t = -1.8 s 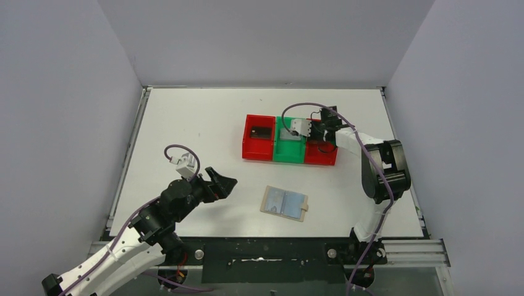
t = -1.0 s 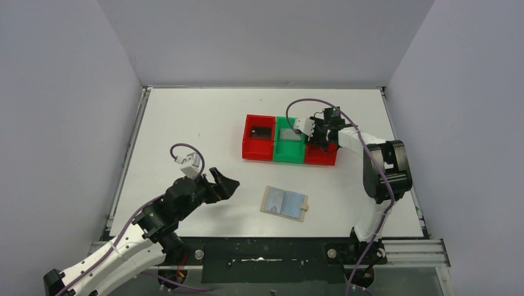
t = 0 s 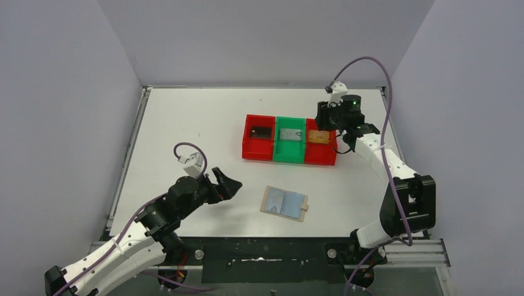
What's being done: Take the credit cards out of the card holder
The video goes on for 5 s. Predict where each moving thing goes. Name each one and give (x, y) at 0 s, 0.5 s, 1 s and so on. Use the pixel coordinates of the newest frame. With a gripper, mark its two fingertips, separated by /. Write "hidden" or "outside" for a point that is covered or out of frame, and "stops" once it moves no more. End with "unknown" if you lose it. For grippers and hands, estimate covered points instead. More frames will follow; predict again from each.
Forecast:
robot's right gripper: (317, 120)/(324, 118) (315, 148)/(318, 149) (314, 146)/(318, 147) (315, 141)/(320, 142) (315, 137)/(321, 138) (306, 129)/(324, 132) (293, 159)/(313, 167) (274, 195)/(287, 198) (268, 195)/(280, 197) (270, 195)/(274, 196) (268, 197)/(268, 197)

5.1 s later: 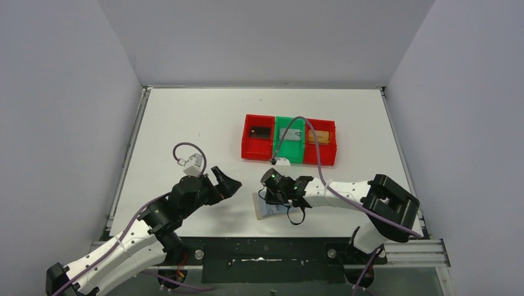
robot's left gripper: (224, 189)/(240, 183) (240, 191)/(254, 188) (257, 199)/(262, 198) (260, 202)/(265, 201) (265, 203)/(266, 203) (265, 203)/(265, 203) (275, 193)/(277, 193) (282, 200)/(287, 201) (255, 194)/(262, 194) (259, 195)/(267, 194) (267, 197)/(274, 196)
robot's right gripper: (267, 197)/(267, 197) (268, 192)/(268, 192) (269, 193)/(269, 193) (269, 193)/(269, 193) (270, 192)/(270, 192) (271, 189)/(279, 192) (291, 189)/(299, 193) (300, 185)/(308, 190) (287, 192)/(289, 193) stops

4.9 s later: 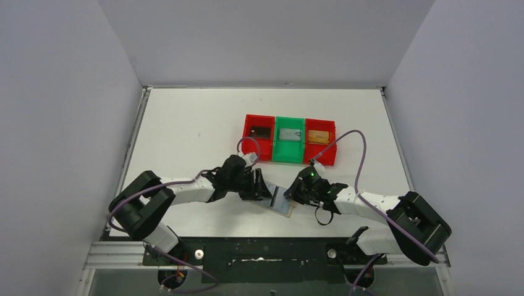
grey card with black stripe: (281, 200) (281, 200) (281, 200) (278, 199) (276, 198) (269, 193) (255, 182) (252, 177) (255, 175) stops
robot's left gripper: (264, 197)/(271, 196) (272, 199)/(276, 199) (274, 199)/(274, 199) (272, 199)/(272, 199) (269, 198)/(269, 198) (265, 193)/(265, 193) (250, 185)/(250, 185) (245, 180)/(245, 180) (249, 179)/(249, 179) stops
robot's right gripper: (285, 194)/(287, 195) (285, 194)/(287, 195) (285, 194)/(287, 194) (286, 193)/(287, 194) (283, 192)/(286, 193) (276, 191)/(280, 192) (276, 179)/(289, 183) (263, 174)/(275, 174) (257, 168)/(263, 168) (255, 170)/(258, 170) (259, 172)/(259, 172)

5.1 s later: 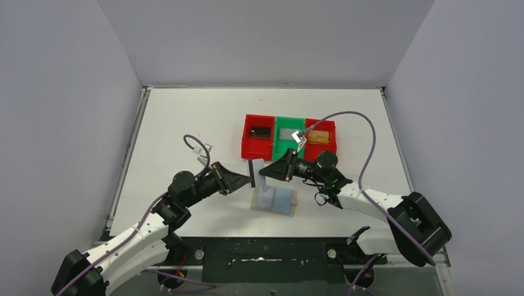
grey card with black stripe: (257, 173) (259, 173) (279, 155) (290, 136) hidden hidden hidden hidden hidden (292, 134) (292, 134)
robot's left gripper: (251, 177)/(251, 177) (250, 178)/(252, 177) (236, 174)/(246, 171) (226, 178)/(239, 174) (224, 181)/(237, 177) (221, 182)/(235, 178) (219, 182)/(234, 178) (219, 182)/(233, 178) (219, 182)/(234, 178) (222, 183)/(236, 179) (225, 184)/(240, 180)
robot's right gripper: (259, 172)/(260, 172) (261, 171)/(261, 171) (279, 153)/(279, 153) (294, 137)/(294, 137) (291, 136)/(291, 136) (289, 132)/(289, 132) (292, 129)/(292, 129) (292, 130)/(292, 130) (294, 137)/(294, 129) (291, 132)/(293, 120) (293, 115)/(308, 110)

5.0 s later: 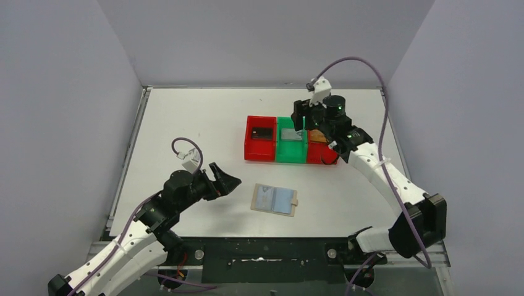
robot's left gripper: (225, 184)/(240, 180) (225, 184)/(239, 180) (223, 183)/(237, 178) (215, 182)/(229, 176) (215, 182)/(228, 176) (221, 184)/(235, 178) (233, 188)/(246, 183) (247, 196)/(258, 192) (258, 205)/(266, 203) (265, 198)/(266, 198) (262, 199)/(262, 199)
robot's right gripper: (293, 115)/(308, 111) (274, 184)/(289, 186) (259, 186)/(274, 187) (259, 193)/(273, 193) (265, 193)/(266, 193) (266, 193)/(266, 193) (269, 191)/(269, 191) (269, 190)/(269, 190) (268, 189)/(268, 189) (268, 190)/(268, 190) (269, 187)/(277, 190)

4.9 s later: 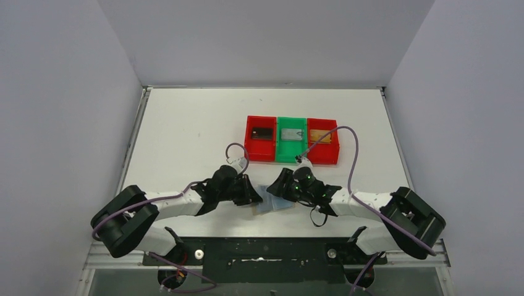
robot's left gripper: (262, 200)/(262, 200) (265, 189)/(265, 189) (267, 190)/(268, 190) (277, 190)/(284, 190) (257, 191)/(267, 191) (255, 187)/(264, 185) (259, 183)/(267, 181) (263, 187)/(271, 184) (269, 190)/(275, 188) (273, 191)/(273, 191) (272, 192)/(272, 192)
robot's right gripper: (268, 189)/(275, 192) (278, 182)/(287, 185) (290, 183)/(296, 186) (297, 187)/(301, 190) (294, 183)/(298, 186) (281, 185)/(285, 186) stops

